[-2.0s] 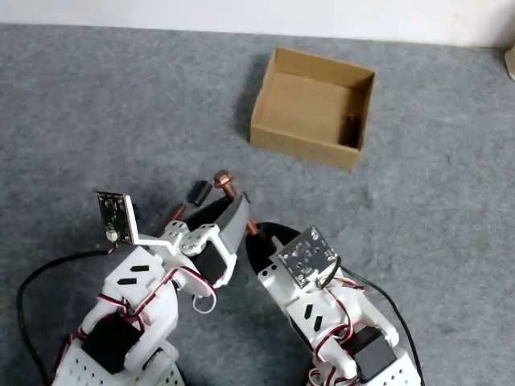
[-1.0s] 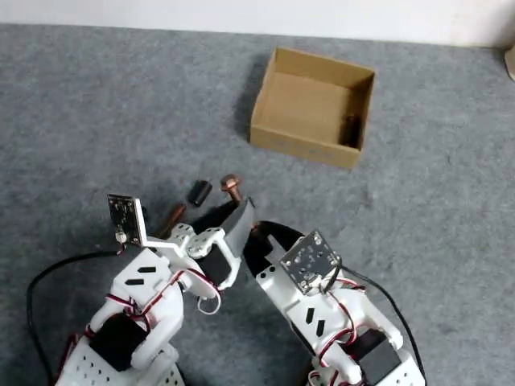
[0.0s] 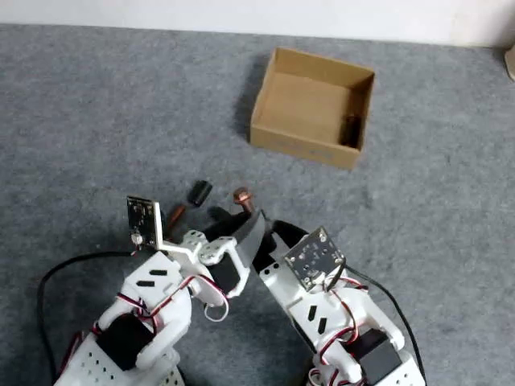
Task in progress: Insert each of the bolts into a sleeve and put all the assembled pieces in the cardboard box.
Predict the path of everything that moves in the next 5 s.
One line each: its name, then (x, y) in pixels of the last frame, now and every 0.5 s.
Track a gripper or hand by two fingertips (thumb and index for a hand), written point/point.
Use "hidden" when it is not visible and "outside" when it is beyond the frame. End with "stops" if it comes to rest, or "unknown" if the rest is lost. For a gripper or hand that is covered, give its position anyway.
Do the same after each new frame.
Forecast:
copper bolt: (256, 221) (266, 234) (269, 238) (272, 237) (282, 236) (285, 232) (308, 211) hidden hidden hidden hidden
black sleeve: (265, 240) (266, 236) (267, 234) (269, 232) (279, 230) (282, 226) (307, 207) hidden hidden hidden hidden
left gripper: (250, 211)/(262, 209) (251, 214)/(282, 217) (249, 214)/(288, 218) (239, 220)/(278, 225) (200, 197)/(208, 191) (187, 187)/(192, 187) (177, 180)/(183, 181) (177, 186)/(183, 187) (176, 192)/(183, 192) stops
right gripper: (254, 232)/(267, 220) (257, 228)/(269, 217) (257, 227)/(270, 216) (259, 226)/(271, 215) (265, 223)/(280, 212) (268, 219)/(284, 209) (294, 201)/(312, 194) (308, 168)/(326, 163) (323, 134)/(340, 132) (329, 119)/(349, 118) (330, 117)/(355, 116)

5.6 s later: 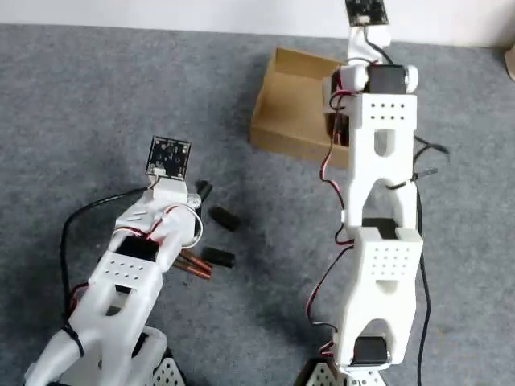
left gripper: (176, 194)/(183, 195) (161, 181)/(168, 183) (147, 170)/(155, 173) (143, 168)/(149, 169) (136, 170)/(141, 171) (132, 170)/(136, 171) stops
right gripper: (331, 115)/(363, 113) (319, 111)/(361, 105) (298, 125)/(344, 111) (241, 196)/(273, 171) (207, 225)/(234, 200) (207, 230)/(229, 206) (210, 228)/(228, 208) (212, 226)/(227, 210) (214, 224)/(226, 212) (241, 232)/(254, 221) (286, 245)/(300, 236)

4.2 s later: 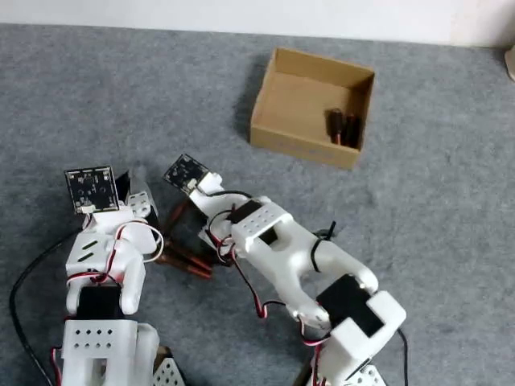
left gripper: (129, 170)/(134, 171) (129, 170)/(134, 171) (129, 170)/(134, 171) (129, 170)/(134, 171) (129, 170)/(134, 171) (129, 170)/(134, 171) (134, 171)/(139, 172) (140, 172)/(149, 173) (136, 192)/(153, 203) (147, 211)/(164, 226) (153, 218)/(167, 231)
right gripper: (215, 224)/(226, 212) (259, 237)/(272, 227) (294, 248)/(308, 239) (292, 244)/(306, 235) (291, 238)/(306, 229) (291, 236)/(306, 227) (295, 233)/(310, 225) (300, 235)/(315, 228) stops

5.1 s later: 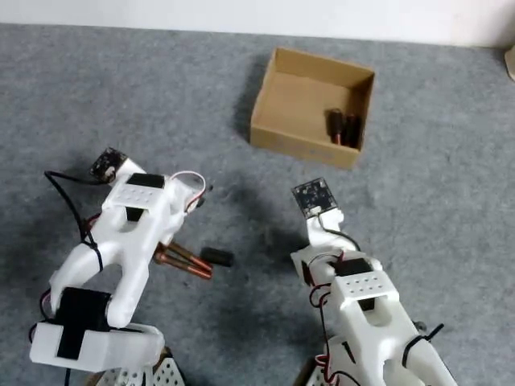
black sleeve: hidden hidden hidden hidden hidden hidden hidden (306, 240) (288, 242) (262, 235) (261, 229)
copper bolt: hidden (153, 217) (153, 217) (148, 230) (148, 213) (149, 175) (151, 137) (151, 173) (182, 175) (185, 162) (223, 183)
copper bolt: (185, 253) (185, 253) (185, 253) (183, 259) (181, 263) (180, 265) stops
copper bolt: (182, 265) (182, 265) (182, 265) (181, 272) (180, 276) (179, 278) stops
left gripper: (154, 219)/(167, 232) (138, 216)/(146, 228) (139, 216)/(146, 228) (142, 224)/(140, 236) (143, 206)/(142, 215) (144, 169)/(149, 175) (145, 133)/(156, 135) (146, 167)/(157, 169) (176, 167)/(190, 169) (179, 150)/(195, 148) (217, 172)/(232, 173)
right gripper: (303, 236)/(318, 228) (303, 236)/(318, 228) (303, 236)/(318, 228) (303, 236)/(318, 228) (303, 236)/(318, 228) (303, 236)/(318, 228) (303, 236)/(318, 228) (299, 236)/(314, 228) (278, 238)/(292, 229) (249, 232)/(262, 220) (247, 226)/(262, 214)

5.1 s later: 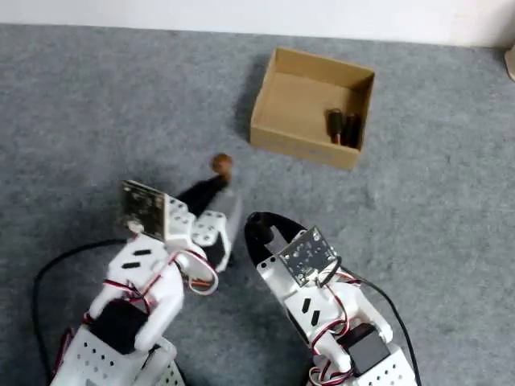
black sleeve: (261, 228) (262, 228) (264, 229) (270, 226) (270, 226) (272, 226) (273, 227) (273, 227) (281, 225) (291, 187) (303, 139)
copper bolt: (230, 187) (246, 195) (253, 203) (257, 214) (270, 224) (274, 232) (276, 233) (277, 232) (283, 230) (293, 191) (311, 130)
left gripper: (224, 176)/(239, 178) (239, 187)/(253, 186) (245, 195)/(259, 195) (251, 209)/(266, 212) (241, 207)/(268, 209) (255, 214)/(281, 216) (229, 199)/(247, 201) (194, 179)/(201, 179) (176, 173)/(182, 174) (162, 175)/(169, 176) (156, 177)/(163, 178)
right gripper: (247, 225)/(262, 213) (249, 225)/(263, 213) (251, 226)/(266, 214) (258, 224)/(274, 211) (258, 223)/(274, 211) (260, 223)/(275, 211) (260, 222)/(276, 211) (259, 222)/(277, 211) (266, 219)/(284, 210) (277, 183)/(296, 175) (299, 130)/(318, 124)

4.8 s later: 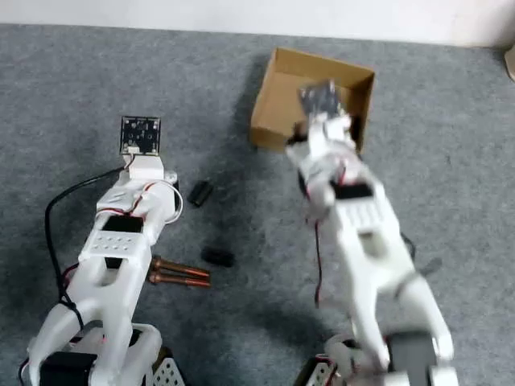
black sleeve: (303, 139) hidden hidden hidden hidden hidden hidden hidden (322, 131) stops
copper bolt: (304, 143) (320, 110) hidden hidden hidden hidden hidden hidden (323, 133) stops
left gripper: (156, 177)/(163, 178) (156, 177)/(163, 178) (156, 177)/(163, 178) (156, 177)/(163, 178) (156, 177)/(163, 178) (156, 177)/(163, 178) (156, 177)/(163, 178) (156, 177)/(163, 178) (153, 176)/(160, 177) (132, 169)/(139, 169) (105, 173)/(112, 172)
right gripper: (290, 140)/(309, 133) (314, 115)/(332, 112) (313, 131)/(330, 127) (312, 131)/(333, 127) (318, 126)/(344, 122) (306, 112)/(340, 105) (310, 109)/(365, 96) (318, 182)/(381, 163) (310, 231)/(370, 205) (272, 246)/(318, 214) (235, 260)/(272, 221)
hand on the right: outside (360, 384)/(369, 364) (356, 384)/(368, 361) (332, 367)/(362, 356) outside outside outside outside outside outside outside

